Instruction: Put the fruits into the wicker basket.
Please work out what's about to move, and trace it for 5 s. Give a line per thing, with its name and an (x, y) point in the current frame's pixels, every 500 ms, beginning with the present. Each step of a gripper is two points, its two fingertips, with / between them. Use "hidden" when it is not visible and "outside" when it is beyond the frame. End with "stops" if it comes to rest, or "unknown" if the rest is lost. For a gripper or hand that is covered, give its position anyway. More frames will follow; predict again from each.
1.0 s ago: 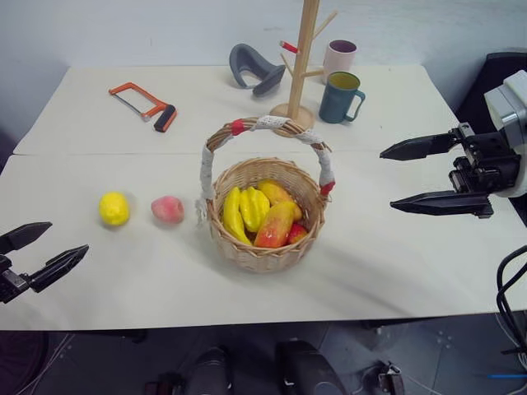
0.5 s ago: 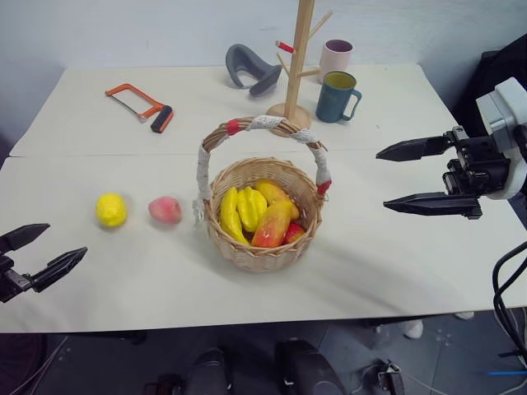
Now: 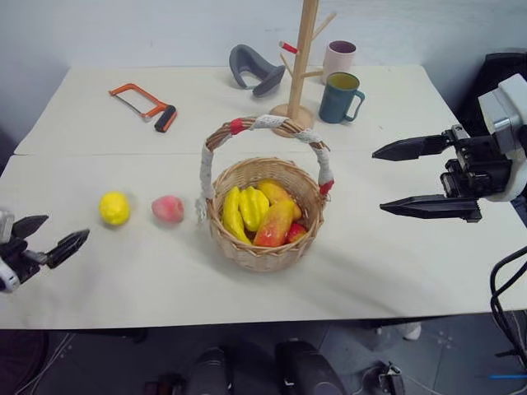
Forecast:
yellow lemon: (113, 209) (113, 209) (107, 204) (140, 205) (202, 203) (256, 202) (254, 201) (253, 201) (252, 200) (251, 197) (249, 197)
pink peach: (166, 209) (166, 209) (166, 209) (168, 208) (171, 207) (179, 205) (174, 205) (171, 206) (192, 209) (250, 204) (256, 218)
wicker basket: (264, 204) (264, 204) (264, 204) (266, 204) (268, 203) (275, 202) (272, 201) stops
left gripper: (49, 216)/(90, 230) (90, 204)/(127, 208) (99, 202)/(123, 210) (123, 208)/(142, 226) (169, 213)/(180, 244) (189, 213)/(193, 253) (175, 196)/(189, 226) (173, 191)/(188, 216) (201, 191)/(212, 215) (259, 174)/(274, 208) (231, 177)/(239, 222)
right gripper: (371, 156)/(379, 207) (366, 160)/(376, 219) (373, 158)/(381, 216) (384, 158)/(387, 214) (390, 165)/(386, 218) (390, 170)/(380, 221) (378, 160)/(367, 210) (374, 156)/(362, 205) (377, 160)/(364, 209) (379, 168)/(366, 216) (382, 172)/(361, 216)

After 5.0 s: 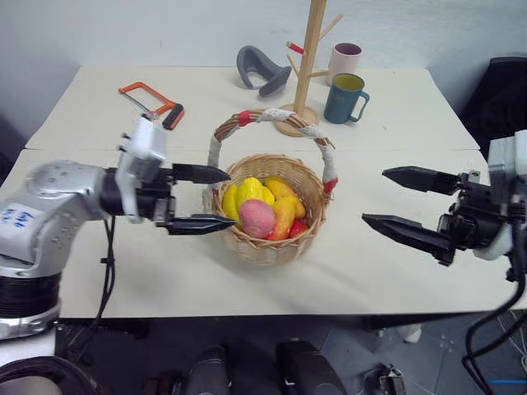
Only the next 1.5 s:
yellow lemon: (249, 197) (249, 197) (274, 189) (357, 164)
pink peach: (256, 218) (256, 218) (283, 209) (361, 185)
wicker basket: (270, 201) (270, 201) (295, 190) (382, 167)
left gripper: (231, 177)/(239, 222) (212, 165)/(211, 212) (211, 155)/(213, 200) (217, 147)/(218, 190)
right gripper: (382, 172)/(361, 216) (338, 170)/(311, 194) (346, 177)/(340, 182) (441, 165)/(435, 170)

